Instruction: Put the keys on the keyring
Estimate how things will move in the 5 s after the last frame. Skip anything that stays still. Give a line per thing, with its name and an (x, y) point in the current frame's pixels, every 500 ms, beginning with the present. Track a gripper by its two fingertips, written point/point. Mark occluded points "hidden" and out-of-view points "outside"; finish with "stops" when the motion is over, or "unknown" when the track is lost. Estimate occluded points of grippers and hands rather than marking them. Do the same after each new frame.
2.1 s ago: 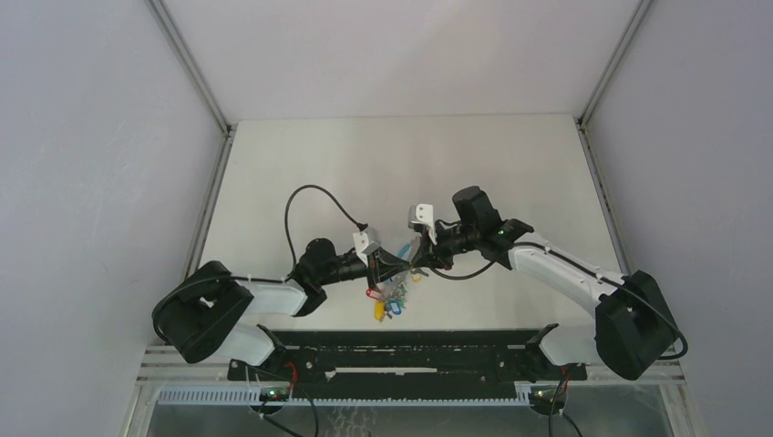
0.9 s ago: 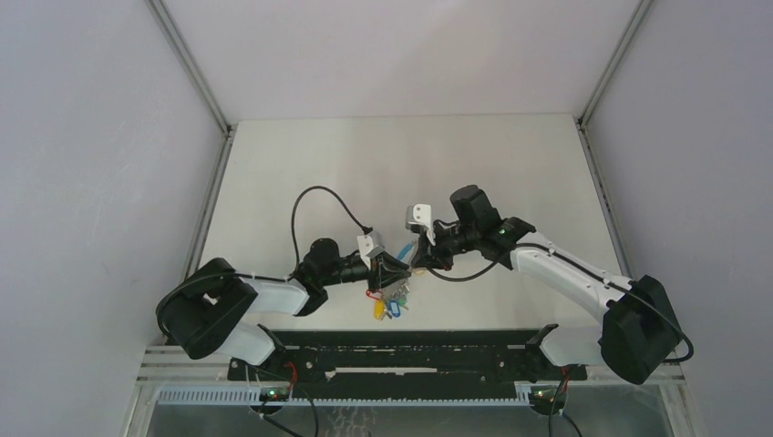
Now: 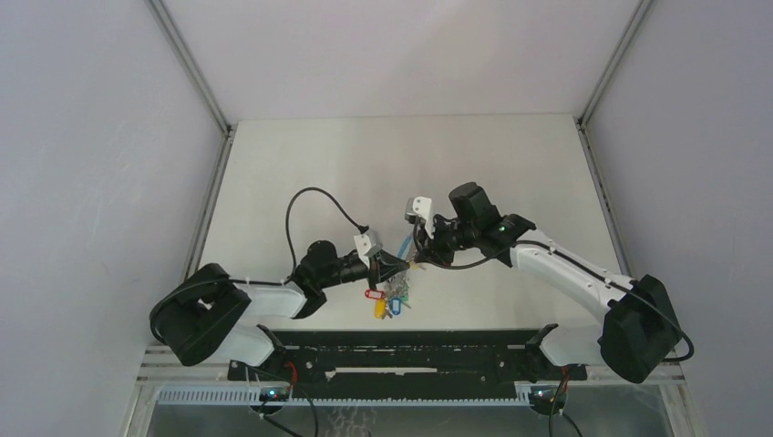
key with yellow tag: (417, 266) (413, 263) (410, 261) (408, 259) (407, 258) (406, 256) (406, 254) (406, 254) (406, 253) (412, 249) hidden
robot's left gripper: (409, 263)/(409, 263) (406, 259)/(406, 259) (404, 257)/(404, 257) (404, 255)/(404, 255) (403, 253)/(403, 253) (402, 252)/(402, 252) (401, 249)/(401, 249) (400, 248)/(400, 248) (400, 247)/(400, 247) (398, 246)/(399, 247) (398, 247)/(403, 255)
robot's right gripper: (415, 259)/(415, 259) (415, 257)/(415, 256) (409, 258)/(410, 256) (407, 261)/(408, 255) (410, 269)/(412, 255) (404, 266)/(407, 252) (399, 259)/(404, 248) (402, 257)/(406, 248) (400, 255)/(402, 251) (409, 251)/(409, 250) (415, 251)/(415, 250)

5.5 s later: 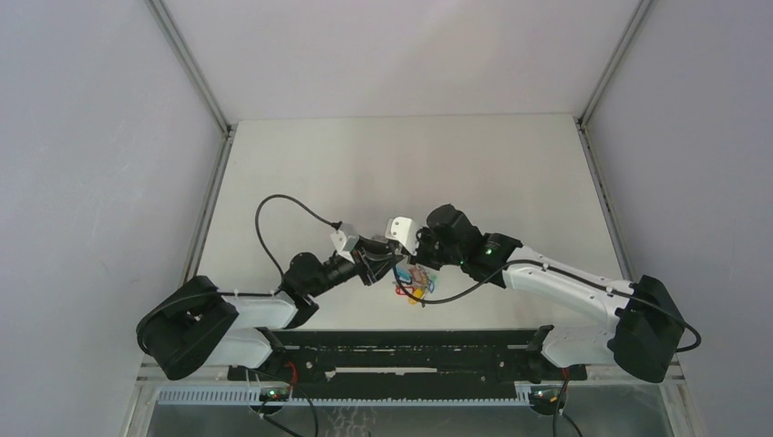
robot's left gripper: (397, 246)/(402, 255) (399, 252)/(403, 258) (399, 254)/(403, 259) (401, 257)/(401, 257) (400, 251)/(400, 251) (397, 252)/(397, 252) (396, 248)/(399, 251) (401, 254)/(406, 262) stops

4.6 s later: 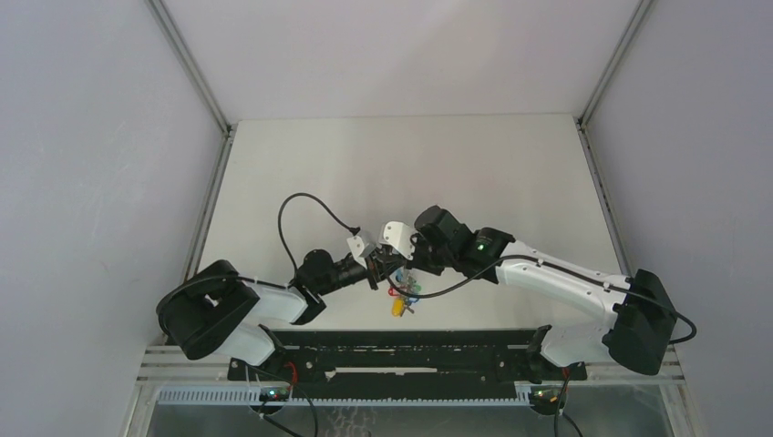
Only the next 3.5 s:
large metal keyring with blue handle and tagged keys: (402, 269) (405, 268) (405, 268) (411, 260) (423, 252) (432, 246) stops
robot's left gripper: (407, 258)/(407, 258) (406, 254)/(406, 254) (405, 252)/(405, 252) (396, 241)/(403, 250) (371, 230)/(385, 239) (330, 228)/(353, 231) (300, 230)/(329, 223) (269, 224)/(298, 215)
robot's right gripper: (417, 259)/(417, 258) (424, 260)/(424, 259) (419, 263)/(419, 262) (422, 249)/(422, 248) (447, 232)/(448, 231) (461, 244)/(472, 238) (471, 221)/(507, 215) (504, 231)/(543, 224)

